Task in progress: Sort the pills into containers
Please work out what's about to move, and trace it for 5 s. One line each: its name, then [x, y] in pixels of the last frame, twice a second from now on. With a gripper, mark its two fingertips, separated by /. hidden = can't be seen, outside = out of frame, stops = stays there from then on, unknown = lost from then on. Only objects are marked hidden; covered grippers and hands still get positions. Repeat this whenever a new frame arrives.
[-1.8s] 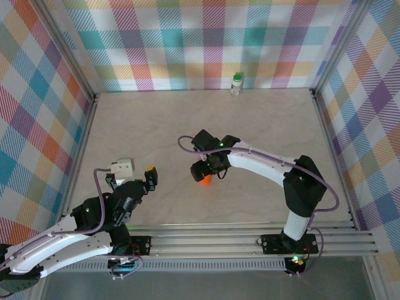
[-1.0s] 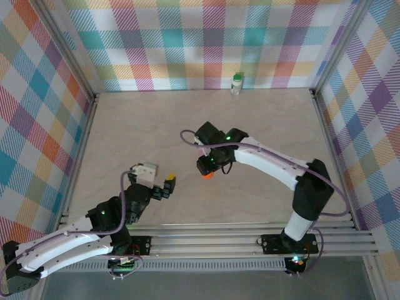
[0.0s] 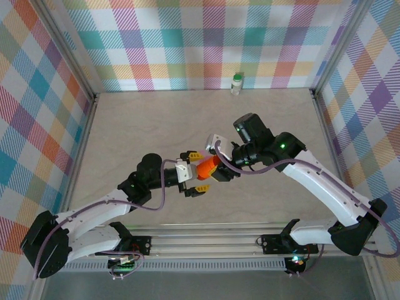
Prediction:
orange pill bottle: [206, 169] [205, 169] [205, 169] [204, 171] [203, 156] [201, 139] [206, 134] [208, 140] [199, 150] [196, 153] [198, 146]
orange bottle cap: [216, 162] [215, 162] [215, 163] [214, 164] [211, 149] [206, 131] [210, 124] [213, 130] [208, 141] [206, 144] [207, 137]
robot's left gripper: [204, 160]/[210, 184] [206, 164]/[209, 184] [206, 166]/[208, 184] [206, 168]/[208, 183] [202, 158]/[207, 170] [198, 141]/[207, 150] [203, 135]/[213, 143] [206, 139]/[215, 148] [197, 151]/[202, 165] [199, 153]/[203, 166] [196, 142]/[203, 153]
robot's right gripper: [210, 173]/[213, 161] [208, 173]/[210, 160] [208, 174]/[209, 162] [208, 175]/[209, 163] [209, 163]/[217, 143] [210, 133]/[229, 124] [203, 125]/[218, 123] [206, 131]/[215, 129] [199, 152]/[200, 141] [196, 152]/[201, 132] [199, 122]/[217, 115]

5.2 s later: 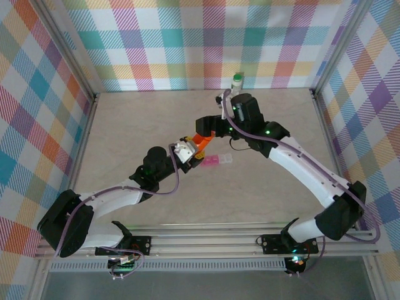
orange pill bottle: [199, 142] [198, 140] [200, 142] [201, 146] [201, 148] [201, 145] [200, 142] [199, 138] [199, 143] [199, 150] [199, 151]
orange bottle cap: [208, 134] [205, 131] [207, 134] [209, 138] [209, 140] [208, 137] [207, 133] [205, 129] [206, 134] [207, 142] [208, 144]
robot's left gripper: [196, 141]/[204, 151] [194, 138]/[203, 148] [202, 142]/[208, 153] [204, 147]/[210, 159] [205, 148]/[210, 161] [198, 139]/[206, 150] [196, 137]/[205, 146] [196, 136]/[205, 146] [200, 144]/[206, 155] [202, 148]/[207, 161] [202, 148]/[207, 161]
robot's right gripper: [197, 124]/[213, 122] [196, 130]/[208, 129] [205, 139]/[207, 136] [206, 149]/[206, 138] [206, 153]/[208, 131] [203, 118]/[219, 113] [199, 122]/[213, 121] [198, 127]/[208, 126] [201, 143]/[204, 136] [202, 153]/[203, 139] [202, 159]/[203, 137]

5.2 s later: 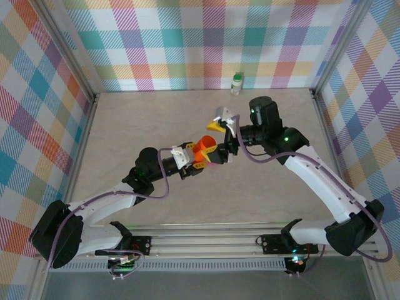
orange pill bottle: [199, 151] [193, 146] [190, 142] [192, 139] [191, 141] [192, 140] [193, 145] [197, 155] stops
orange bottle cap: [208, 143] [199, 137] [195, 134] [197, 131] [196, 132] [196, 131] [198, 136] [205, 147] [211, 144] [223, 143] [236, 148]
robot's left gripper: [201, 148]/[207, 160] [193, 144]/[200, 155] [188, 141]/[197, 152] [188, 140]/[197, 150] [188, 140]/[197, 149] [189, 139]/[198, 149] [192, 145]/[200, 155] [199, 155]/[204, 168] [202, 156]/[206, 169] [197, 151]/[204, 162] [189, 157]/[197, 167]
robot's right gripper: [203, 151]/[208, 129] [201, 131]/[215, 116] [200, 124]/[215, 117] [195, 123]/[209, 122] [187, 131]/[198, 129] [189, 131]/[197, 129] [190, 141]/[195, 134] [201, 159]/[200, 147] [209, 157]/[206, 144] [215, 146]/[220, 136] [230, 155]/[238, 149]

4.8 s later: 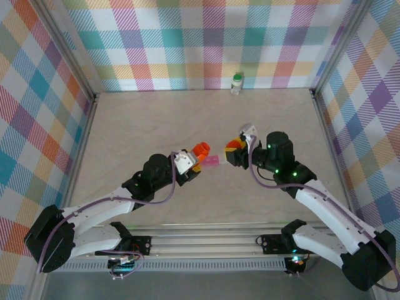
orange pill bottle: [199, 152] [197, 162] [193, 160] [193, 160] [193, 163] [193, 161] [193, 160] [193, 159] [194, 158] hidden hidden
orange bottle cap: [234, 146] [240, 152] [241, 152] [240, 152] [239, 153] stops
robot's left gripper: [192, 155]/[200, 165] [187, 163]/[194, 174] [184, 161]/[189, 171] [184, 161]/[188, 171] [183, 163]/[186, 174] [181, 160]/[184, 171] [180, 159]/[182, 170] [180, 157]/[182, 168] [181, 155]/[182, 166] [181, 153]/[180, 165] [180, 152]/[179, 163]
robot's right gripper: [225, 149]/[232, 142] [231, 153]/[240, 148] [231, 152]/[240, 147] [230, 153]/[239, 148] [229, 154]/[238, 149] stops

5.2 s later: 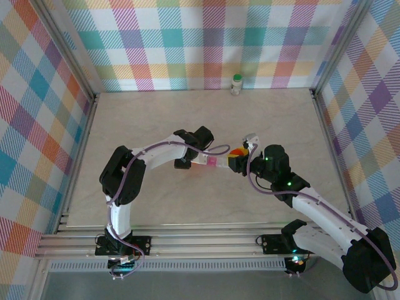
robot's left gripper: [180, 152]/[180, 163] [179, 150]/[178, 162] [181, 152]/[180, 163] [180, 149]/[178, 160] [179, 147]/[176, 158] [178, 147]/[177, 159] [172, 151]/[177, 161] [144, 137]/[157, 142] [171, 134]/[179, 143] [174, 153]/[176, 164] [176, 152]/[175, 163]

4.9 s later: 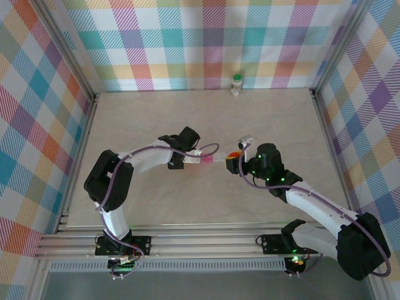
pink and clear pill organizer: [209, 157] [208, 157] [206, 157] [204, 157] stops
robot's left gripper: [176, 152]/[176, 163] [175, 149]/[173, 160] [176, 146]/[173, 157] [175, 145]/[171, 155] [174, 145]/[169, 155] [171, 145]/[166, 155] [173, 143]/[168, 153] [173, 144]/[169, 155] [171, 147]/[168, 158] [168, 147]/[166, 158] [167, 147]/[166, 158]

